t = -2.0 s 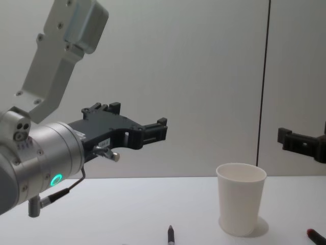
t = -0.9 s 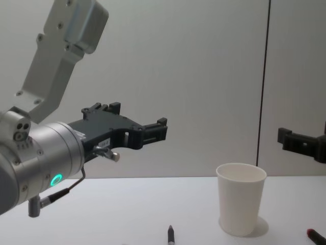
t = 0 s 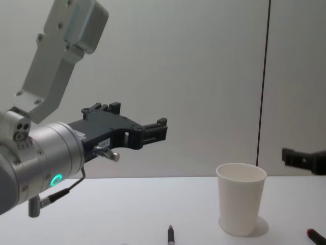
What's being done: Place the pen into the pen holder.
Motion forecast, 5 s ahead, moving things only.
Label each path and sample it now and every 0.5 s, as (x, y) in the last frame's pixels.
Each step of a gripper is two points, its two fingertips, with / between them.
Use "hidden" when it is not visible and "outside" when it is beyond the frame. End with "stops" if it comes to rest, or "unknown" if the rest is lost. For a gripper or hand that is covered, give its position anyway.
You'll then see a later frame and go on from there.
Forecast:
black marker with red ends: (318, 239) (318, 239) (318, 239) (318, 239) (318, 239) (319, 239) (319, 236) (316, 212) (313, 177) (310, 141) (283, 131)
right gripper: (285, 154)/(325, 147) (302, 188)/(325, 180) (314, 213)/(325, 205) (318, 228)/(325, 219) outside outside outside outside outside (305, 138)/(316, 133) (277, 128)/(288, 123)

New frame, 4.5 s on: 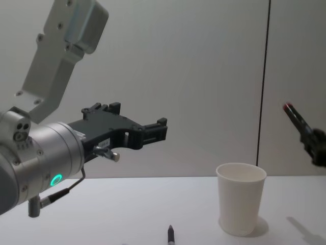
black marker with red ends: (310, 141) (283, 131) (256, 121) (246, 141) (240, 168) (236, 187) (236, 193) stops
right gripper: (305, 138)/(316, 133) (277, 128)/(288, 123) (250, 117)/(259, 112) (234, 123)/(248, 117) (222, 132)/(240, 126) (214, 138)/(241, 129) (213, 131)/(247, 121) (218, 111)/(253, 104) (239, 108)/(274, 103) (270, 120)/(303, 115) (297, 132)/(325, 127)

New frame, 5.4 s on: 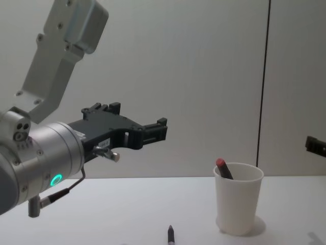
black and silver pen: (171, 239) (171, 239) (171, 239) (171, 239) (171, 239) (171, 239) (171, 239) (171, 239) (171, 239) (168, 237) (161, 230)
left gripper: (116, 107)/(163, 124) (116, 109)/(163, 125) (121, 125)/(167, 140) (126, 141)/(172, 154) (132, 162)/(178, 173) (143, 189)/(188, 200) (150, 213)/(195, 226) (149, 229)/(189, 242) (159, 242)/(181, 244) (165, 241)/(174, 242) (161, 228)/(170, 230)
right gripper: (310, 142)/(325, 137) (314, 146)/(325, 141) stops

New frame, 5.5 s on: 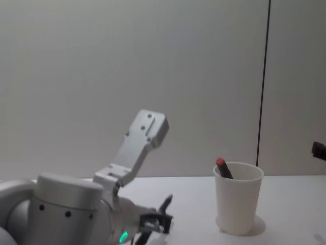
black and silver pen: (154, 223) (147, 178) (148, 137) (163, 101) (179, 67) (207, 44) (226, 31) (233, 28) (234, 27) stops
left gripper: (157, 214)/(166, 217) (149, 170)/(158, 175) (148, 131)/(157, 136) (161, 96)/(170, 100) (175, 62)/(184, 68) (202, 37)/(213, 47) (221, 23)/(232, 36) (228, 19)/(238, 33) (229, 18)/(239, 32) stops
right gripper: (316, 148)/(325, 143) (316, 148)/(325, 143) (316, 148)/(325, 143) (316, 148)/(325, 143) (316, 148)/(325, 143) (307, 140)/(325, 136) (295, 119)/(325, 117) (289, 91)/(325, 92) (293, 61)/(323, 67) (299, 31)/(318, 41) (305, 0)/(314, 16)

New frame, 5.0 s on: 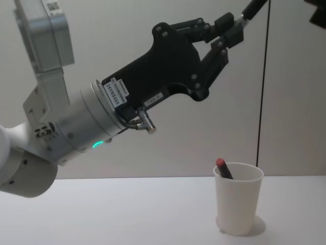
black and silver pen: (235, 27) (235, 27) (235, 27) (235, 27) (233, 27) (230, 27) (233, 23) (249, 20) (266, 20) (277, 41) (274, 71)
left gripper: (230, 17)/(240, 31) (230, 17)/(240, 31) (230, 17)/(240, 31) (230, 17)/(240, 31) (230, 16)/(242, 32) (227, 10)/(250, 37) (221, 4)/(259, 47) (219, 3)/(260, 50) stops
right gripper: (305, 0)/(314, 16) (288, 0)/(298, 2) (268, 0)/(277, 0) (257, 0)/(263, 2) (248, 0)/(253, 4) (244, 0)/(250, 4) (248, 0)/(253, 2) (264, 0)/(269, 1) (280, 0)/(285, 2) (286, 17)/(293, 21) (278, 47)/(286, 51)

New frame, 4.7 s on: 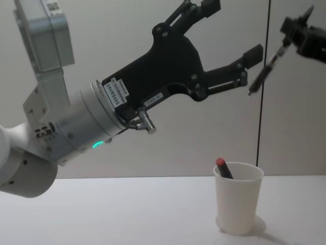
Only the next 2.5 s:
black and silver pen: (281, 51) (268, 84) (256, 116) (250, 148) (247, 180) (244, 199)
white paper cup: (238, 199) (238, 199) (238, 199) (240, 199) (244, 200) (246, 200)
right gripper: (288, 26)/(295, 31) (272, 61)/(279, 65) (256, 96)/(263, 99) (243, 109)/(261, 110) (231, 116)/(263, 115) (224, 120)/(264, 118)

